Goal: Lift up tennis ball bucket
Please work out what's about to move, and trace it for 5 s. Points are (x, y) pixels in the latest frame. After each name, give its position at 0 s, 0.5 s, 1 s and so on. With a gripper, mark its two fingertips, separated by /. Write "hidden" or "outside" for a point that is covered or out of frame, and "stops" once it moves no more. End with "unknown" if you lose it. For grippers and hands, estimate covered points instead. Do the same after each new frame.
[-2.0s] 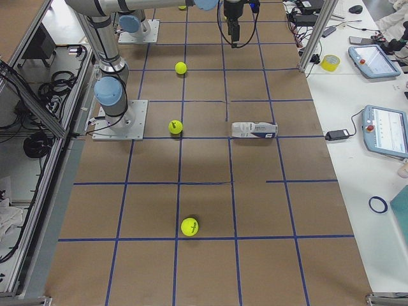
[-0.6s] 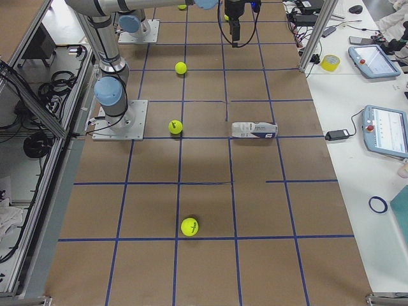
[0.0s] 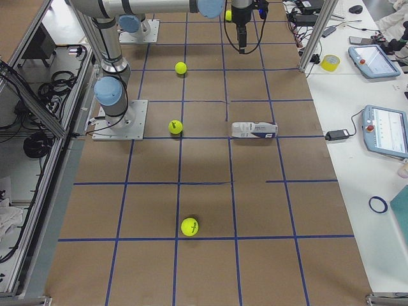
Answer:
white tennis ball can: (254, 130) (254, 130) (254, 130) (254, 130) (254, 130) (254, 130) (256, 130) (257, 130) (254, 116) (251, 101) (249, 87)
robot's right gripper: (241, 42)/(243, 55) (259, 79)/(259, 93) (273, 100)/(272, 114) (276, 117)/(277, 131) (274, 122)/(275, 136) (269, 125)/(271, 139) (266, 126)/(270, 139) (269, 125)/(273, 137) (269, 112)/(274, 119) (266, 91)/(272, 98) (256, 77)/(264, 82)

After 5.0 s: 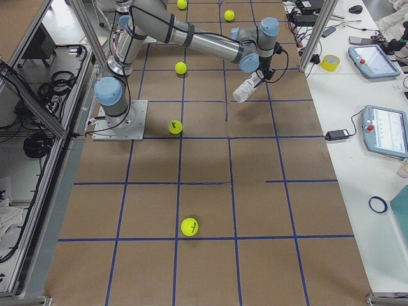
white tennis ball can: (249, 87) (243, 75) (236, 63) (231, 58) (227, 58) (222, 59) stops
robot's left gripper: outside outside outside outside outside outside outside outside outside/(224, 4) (229, 19)/(229, 23) (227, 36)/(227, 37)
robot's right gripper: (256, 77)/(264, 82) (245, 60)/(253, 63) (234, 51)/(243, 52) (226, 47)/(235, 47) (222, 50)/(231, 50) (216, 49)/(229, 48) (216, 48)/(231, 48) (225, 49)/(239, 50) (234, 44)/(250, 48) (235, 39)/(249, 48) (227, 29)/(239, 41)

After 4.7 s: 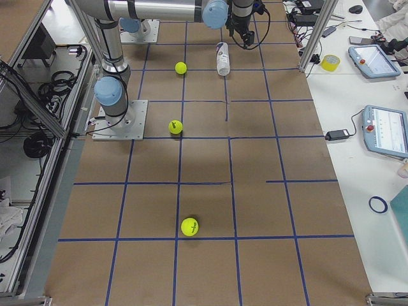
white tennis ball can: (223, 59) (223, 60) (224, 61) (226, 56) (231, 47) (237, 39) (243, 35) (243, 37) (243, 40) (242, 38) (242, 36)
robot's left gripper: (229, 28)/(229, 31) (224, 42)/(225, 42) (221, 48)/(222, 47) (226, 43)/(227, 43) (233, 30)/(233, 30) (240, 19)/(240, 19) (244, 22)/(245, 23) (246, 30)/(246, 30) (243, 30)/(243, 30) (243, 29)/(243, 30) (245, 20)/(247, 27)
robot's right gripper: (231, 36)/(244, 48) (225, 25)/(238, 37) (225, 27)/(237, 39) (226, 27)/(236, 40) (226, 25)/(233, 39) (227, 25)/(229, 39) (227, 25)/(227, 39) (225, 24)/(225, 37) (224, 28)/(222, 40) (222, 31)/(221, 43) (222, 31)/(221, 43)

